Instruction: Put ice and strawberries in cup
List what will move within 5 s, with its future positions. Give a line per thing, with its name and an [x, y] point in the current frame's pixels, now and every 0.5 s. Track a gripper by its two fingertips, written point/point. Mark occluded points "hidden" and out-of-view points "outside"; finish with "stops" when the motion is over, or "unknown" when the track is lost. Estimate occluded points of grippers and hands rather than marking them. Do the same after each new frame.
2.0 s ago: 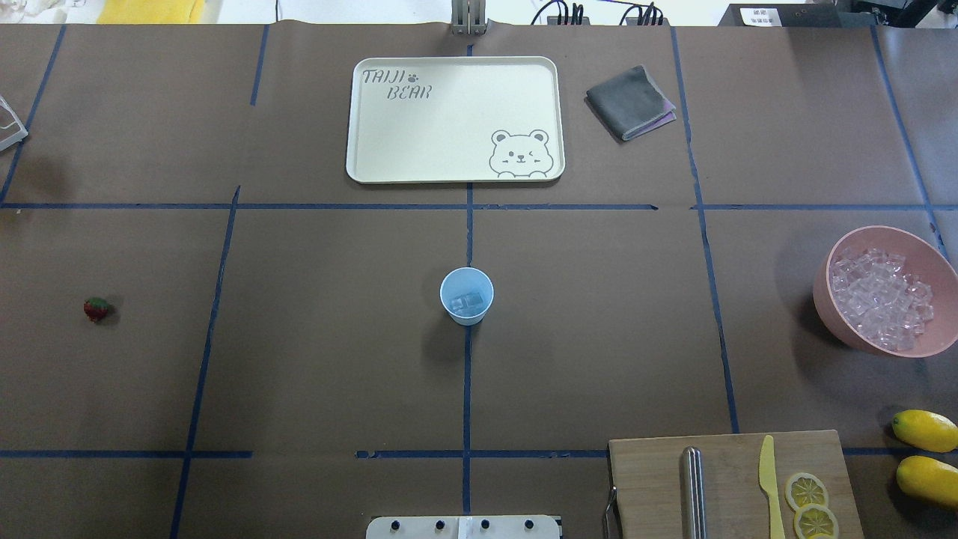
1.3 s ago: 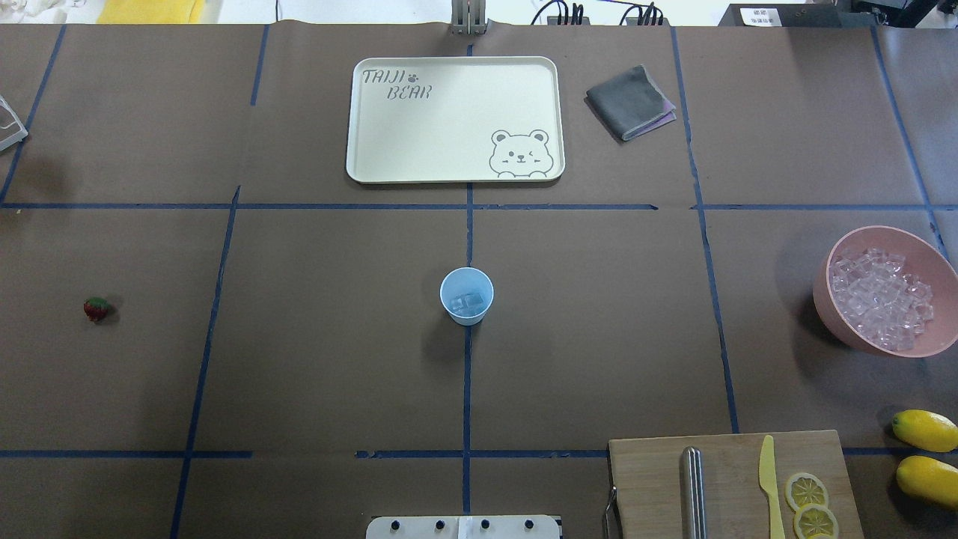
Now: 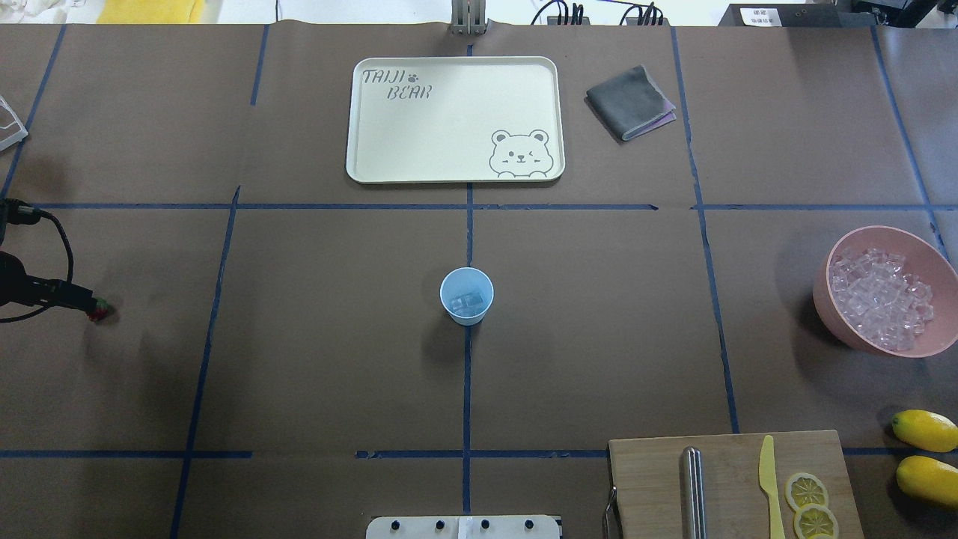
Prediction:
red strawberry: [99, 310] [99, 310] [99, 310] [99, 310] [99, 310] [96, 303] [93, 294] [92, 286] [186, 264] [325, 263] [438, 261]
robot's left gripper: [42, 307]/[97, 314] [69, 310]/[122, 317] [73, 310]/[125, 317] [77, 311]/[126, 318] [94, 314]/[118, 318] [98, 307]/[115, 310] [91, 300]/[111, 303] [94, 290]/[117, 293] [179, 271]/[204, 274] [324, 270]/[348, 271] [431, 270]/[453, 269]

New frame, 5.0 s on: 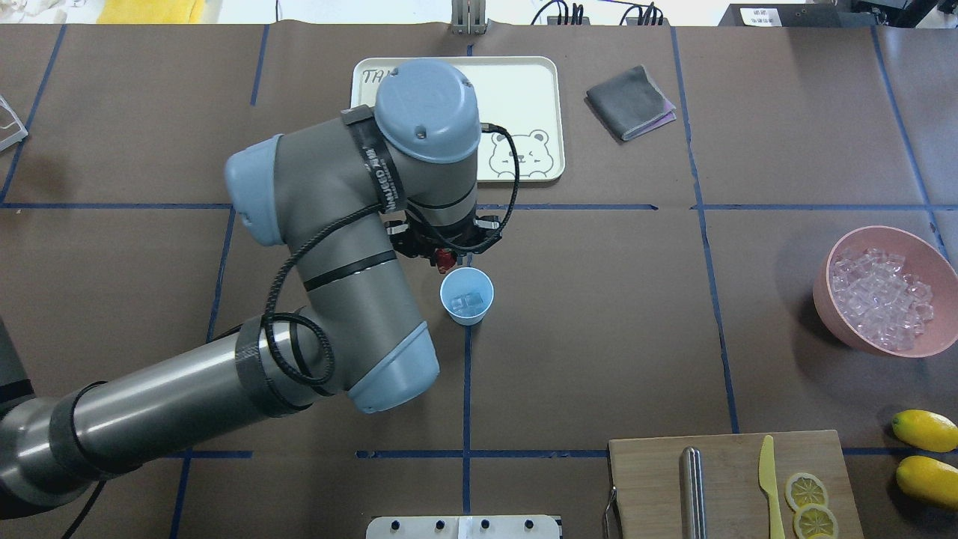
red strawberry: [445, 260] [463, 272] [467, 287] [464, 299] stops
robot's left gripper: [435, 270]/[457, 270] [461, 284]/[482, 283] [456, 289]/[482, 288] [425, 289]/[487, 287] [312, 247]/[376, 256] [156, 176]/[217, 195] outside/[29, 183] outside outside outside outside

